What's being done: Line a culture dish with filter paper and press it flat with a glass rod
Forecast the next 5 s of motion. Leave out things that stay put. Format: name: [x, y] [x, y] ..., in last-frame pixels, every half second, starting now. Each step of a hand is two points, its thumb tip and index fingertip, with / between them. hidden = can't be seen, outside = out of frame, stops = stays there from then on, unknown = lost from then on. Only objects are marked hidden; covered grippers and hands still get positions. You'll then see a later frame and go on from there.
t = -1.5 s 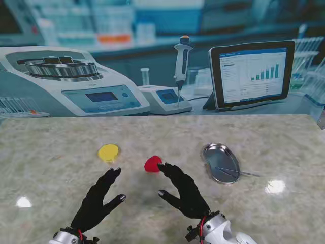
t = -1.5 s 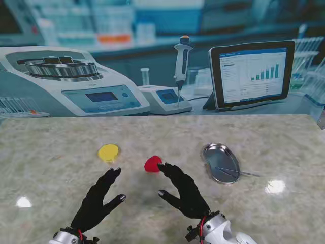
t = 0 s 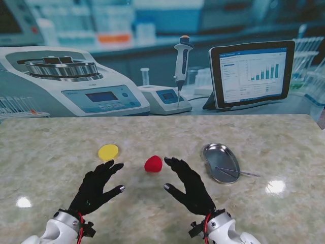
left hand: [124, 188]/[123, 164] [120, 173]/[121, 153] [116, 158]/[119, 142] [116, 153]/[117, 138] [116, 155]/[116, 139] [118, 159]/[119, 139] [117, 161]/[119, 141] [116, 162]/[119, 142] stops
right hand: [165, 186]/[165, 159] [168, 183]/[168, 156] [171, 181]/[172, 154] [172, 179]/[174, 153] stops

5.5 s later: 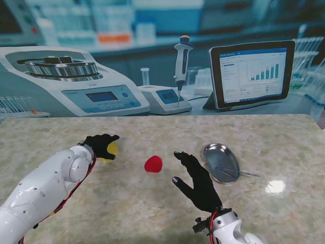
yellow culture dish lid: [107, 149] [104, 152] [100, 160] [100, 174] [99, 187] [99, 193] [99, 195] stops
left hand: [115, 158]/[119, 137] [112, 162]/[117, 141] [108, 171]/[115, 149] [107, 186]/[116, 162] [106, 200]/[116, 174] [105, 207]/[116, 180] [105, 210]/[115, 183] [106, 212]/[114, 186] [108, 207]/[116, 181] [119, 193]/[128, 168] [132, 186]/[142, 162]

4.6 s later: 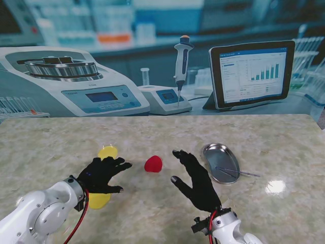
left hand: [122, 190]/[132, 165] [134, 185]/[144, 162] [147, 181]/[156, 158] [147, 178]/[157, 155] [147, 175]/[157, 153] [147, 175]/[156, 154] [148, 176]/[156, 156] [150, 174]/[156, 156] [151, 171]/[155, 157] [150, 169]/[153, 158] [150, 167]/[151, 159]

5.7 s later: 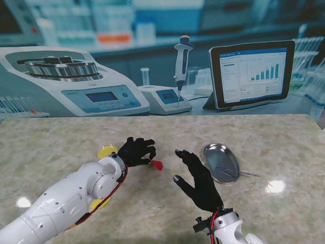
red filter paper: [156, 164] [153, 162] [146, 156] [127, 149] [115, 145] [111, 145] [110, 145] [111, 144] [111, 145] [109, 149] [108, 151]
left hand: [150, 162]/[151, 159] [149, 158]/[150, 155] [142, 151]/[141, 148] [123, 145]/[122, 142] [111, 142]/[110, 139] [108, 142]/[107, 139] [108, 143]/[107, 140] [109, 141]/[108, 138] [108, 142]/[108, 139] [105, 148]/[108, 141] [103, 153]/[109, 141]

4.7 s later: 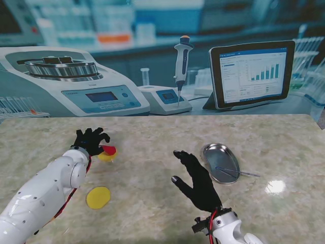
left hand: [103, 150]/[108, 142] [103, 155]/[110, 141] [100, 156]/[108, 140] [99, 157]/[107, 140] [100, 155]/[107, 137] [110, 158]/[113, 138] [116, 170]/[118, 147] [120, 182]/[122, 157] [123, 190]/[125, 165] [128, 192]/[131, 167] [128, 191]/[131, 166]
right hand: [172, 178]/[174, 151] [173, 178]/[174, 151] [173, 178]/[175, 151] [173, 177]/[175, 151] [173, 177]/[175, 151] [173, 177]/[175, 151] [173, 178]/[174, 152] [175, 179]/[175, 154] [178, 179]/[176, 157] [205, 177]/[200, 157] [218, 179]/[214, 161]

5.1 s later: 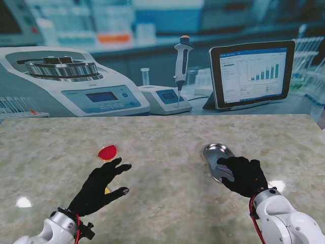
left hand: [128, 191]/[131, 166] [128, 190]/[131, 165] [127, 187]/[131, 162] [127, 185]/[129, 161] [126, 184]/[129, 161] [126, 184]/[128, 161] stops
right hand: [220, 179]/[217, 162] [233, 182]/[227, 165] [238, 181]/[235, 164] [239, 181]/[237, 166] [239, 183]/[238, 169] [239, 182]/[239, 169] [240, 181]/[240, 169] [241, 180]/[240, 170] [242, 179]/[241, 172] stops

